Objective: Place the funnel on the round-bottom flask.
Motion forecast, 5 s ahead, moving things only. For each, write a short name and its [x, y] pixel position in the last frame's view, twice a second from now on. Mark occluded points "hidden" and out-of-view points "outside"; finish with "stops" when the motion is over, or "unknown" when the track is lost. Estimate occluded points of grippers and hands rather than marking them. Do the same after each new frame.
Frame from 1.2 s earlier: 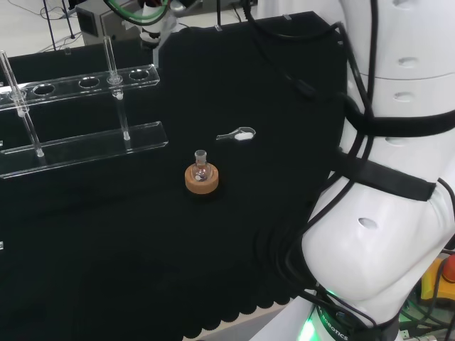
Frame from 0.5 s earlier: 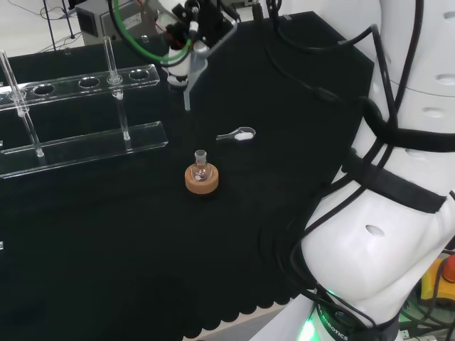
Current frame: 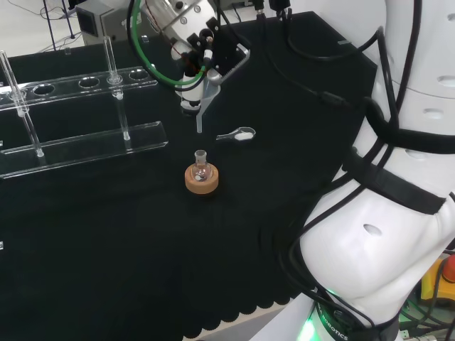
translucent plastic funnel: [200, 99] [200, 108] [200, 116] [200, 121] [200, 124] [201, 126] [203, 129] [204, 132] [202, 135] stops
robot's hand: [193, 98] [197, 110] [194, 115] [194, 120] [195, 123] [195, 125] [197, 127] [199, 130] [198, 133] stops

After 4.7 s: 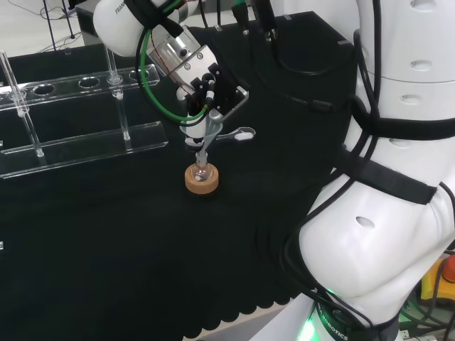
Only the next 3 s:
translucent plastic funnel: [201, 136] [202, 137] [203, 138] [205, 139] [208, 140] stops
robot's hand: [196, 135] [197, 135] [203, 130] [205, 131] [211, 132] [210, 130] [197, 135]

